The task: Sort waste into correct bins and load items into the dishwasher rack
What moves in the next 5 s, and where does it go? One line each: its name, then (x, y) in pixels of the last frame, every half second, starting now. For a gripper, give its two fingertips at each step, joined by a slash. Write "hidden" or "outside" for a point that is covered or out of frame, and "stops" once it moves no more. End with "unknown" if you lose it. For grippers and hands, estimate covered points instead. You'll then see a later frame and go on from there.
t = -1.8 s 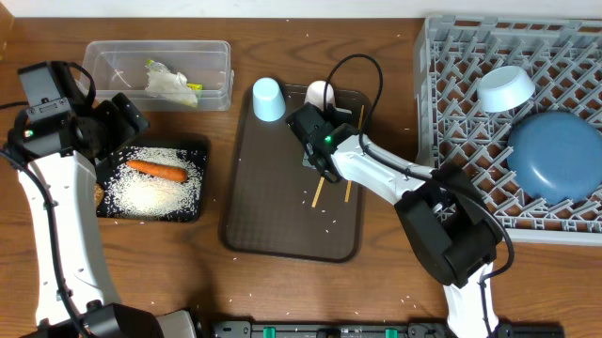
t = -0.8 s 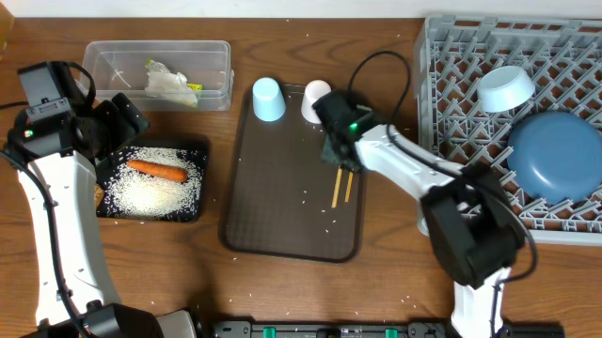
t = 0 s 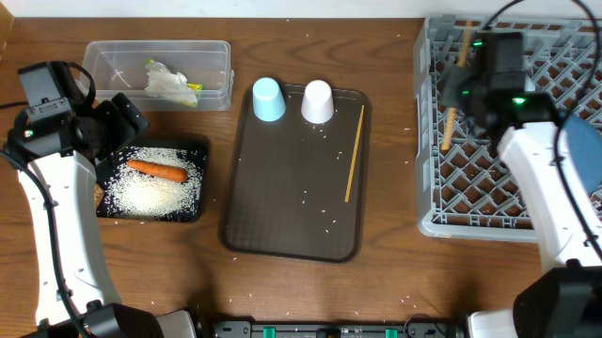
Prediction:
wooden chopstick: (457, 85) (478, 77) (459, 85) (451, 96) (442, 107) (437, 114) stops
wooden chopstick: (355, 153) (355, 153) (355, 153) (355, 153) (355, 153) (355, 153) (355, 153) (353, 153) (350, 153) (350, 142) (420, 79)
robot's right gripper: (461, 82)/(461, 82) (474, 73)/(474, 73) (456, 81)/(456, 81) (451, 81)/(452, 81) (433, 79)/(459, 81) (357, 95)/(387, 94) (335, 147)/(358, 149) (336, 154)/(356, 157) (346, 156)/(348, 156) (348, 147)/(348, 147) (421, 76)/(421, 76)

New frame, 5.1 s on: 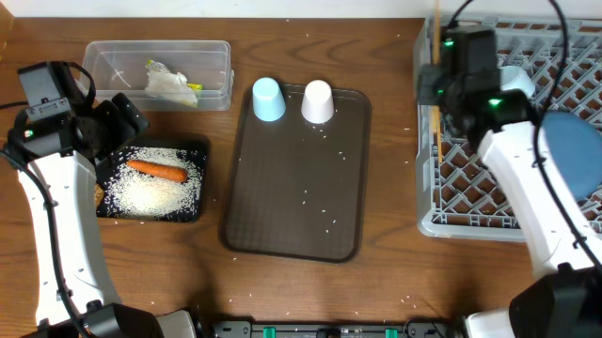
wooden chopstick: (436, 66) (448, 78) (441, 98) (437, 111) stops
pale pink cup: (318, 101) (318, 101) (318, 101) (318, 101) (318, 101) (318, 102) (317, 104) (317, 104) (329, 87) (454, 64) (551, 70)
robot's right gripper: (437, 74)/(437, 74) (441, 82)/(450, 82) (406, 76)/(447, 76) (313, 75)/(355, 62) (298, 84)/(336, 70) (292, 113)/(327, 98) (295, 110)/(328, 96) (302, 105)/(325, 95) (316, 83)/(340, 76) (441, 33)/(471, 36) (567, 54)/(599, 68)

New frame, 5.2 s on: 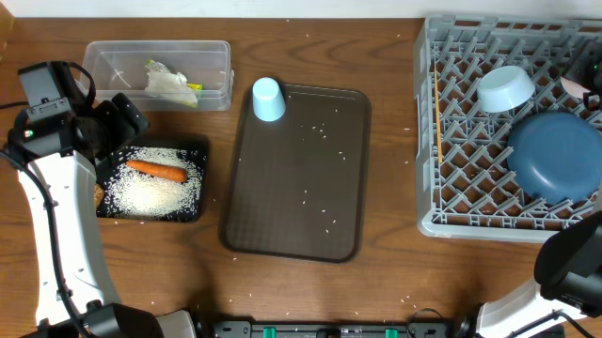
pale pink cup: (578, 80) (565, 98) (563, 98) (562, 97) (560, 97) (560, 94) (566, 83) (578, 60) (559, 84) (548, 90) hidden
robot's right gripper: (577, 60)/outside (575, 59)/outside (564, 59)/outside (548, 79)/(591, 96) (549, 85)/(588, 97) (557, 86)/(582, 93) (571, 68)/(597, 76) (583, 42)/outside (554, 44)/(585, 59) (552, 30)/(589, 45) (465, 6)/(484, 11)

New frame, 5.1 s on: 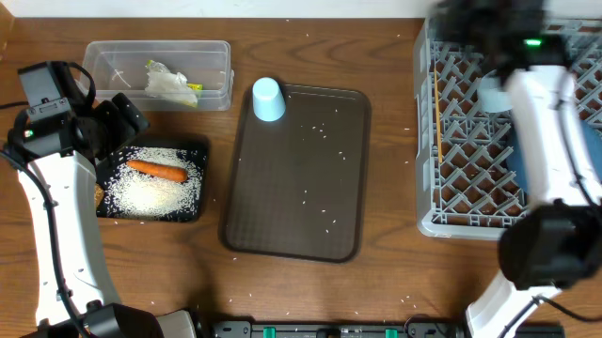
light blue cup: (268, 100) (268, 100) (268, 100) (268, 100) (273, 94) (298, 69) (453, 30) hidden (600, 122) stops
robot's right gripper: (423, 11)/(450, 15) (259, 78)/(295, 62) (254, 86)/(289, 69) (246, 103)/(279, 85) (256, 97)/(278, 86) (284, 67)/(305, 61) outside outside outside outside outside

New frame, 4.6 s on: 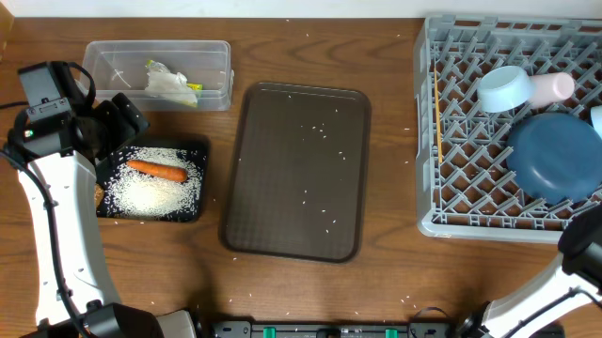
robot's right gripper: outside outside outside outside outside (573, 39)/(573, 39) (542, 59)/(542, 59) (471, 48)/(471, 48) (412, 110)/(412, 110) (410, 146)/(411, 146) (420, 192)/(475, 193)

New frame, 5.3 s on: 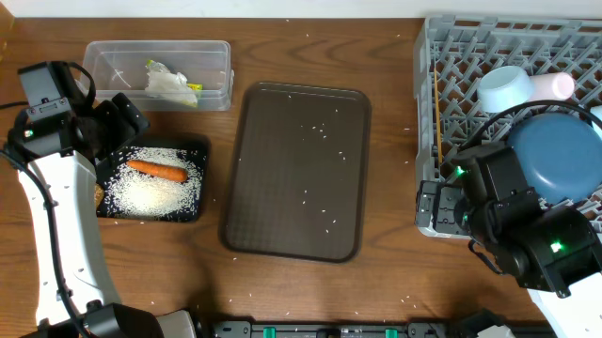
robot's left gripper: (95, 149)/(135, 117) (95, 149)/(135, 117) (95, 149)/(135, 117) (95, 149)/(135, 117) (95, 149)/(135, 117) (95, 149)/(135, 117) (95, 149)/(135, 117) (95, 149)/(135, 117) (95, 150)/(135, 117) (119, 157)/(163, 134) (164, 186)/(211, 180)
robot's right gripper: (419, 195)/(475, 201) (420, 199)/(476, 206) (407, 166)/(457, 160) (428, 187)/(478, 177) (434, 189)/(484, 181) (432, 192)/(481, 188) stops

